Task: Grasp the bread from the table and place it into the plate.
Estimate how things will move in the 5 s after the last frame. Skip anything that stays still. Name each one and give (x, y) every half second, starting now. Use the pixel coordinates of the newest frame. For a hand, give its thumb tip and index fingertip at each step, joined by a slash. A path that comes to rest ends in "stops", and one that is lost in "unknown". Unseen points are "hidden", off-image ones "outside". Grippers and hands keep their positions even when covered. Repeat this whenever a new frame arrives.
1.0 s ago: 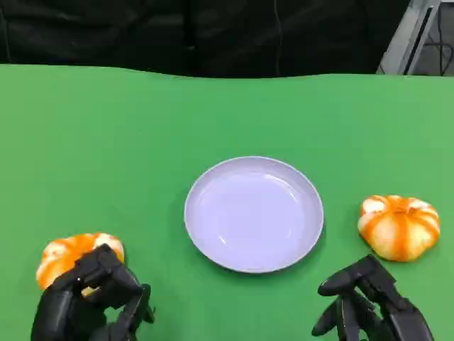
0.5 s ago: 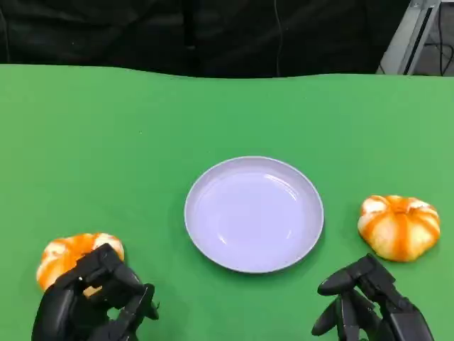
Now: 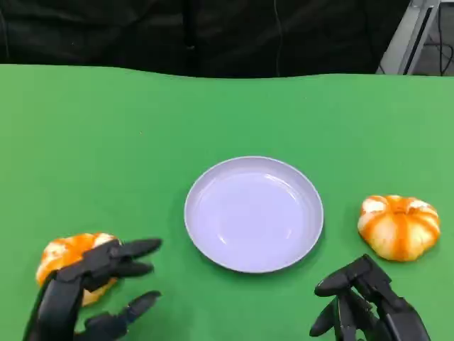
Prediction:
orange-striped bread bun: (80, 269) (80, 269) (81, 263) (82, 257) (95, 232) (148, 193) (181, 201) (214, 210) (247, 219) stops
left robot hand: (158, 294)/(160, 242) (132, 288)/(132, 214) (121, 287)/(123, 221) (110, 286)/(115, 228) (128, 252)/(131, 225) (172, 219)/(179, 193) (195, 226)/(212, 180) (218, 233)/(245, 168) (241, 239)/(278, 155) (236, 231)/(252, 150) (187, 250)/(197, 208)
right robot hand: (311, 334)/(316, 291) (309, 336)/(313, 293) (308, 335)/(313, 292) (307, 335)/(313, 291) (306, 333)/(311, 291) (306, 333)/(311, 291) (306, 334)/(310, 291) (306, 334)/(310, 291) (305, 335)/(309, 291) stops

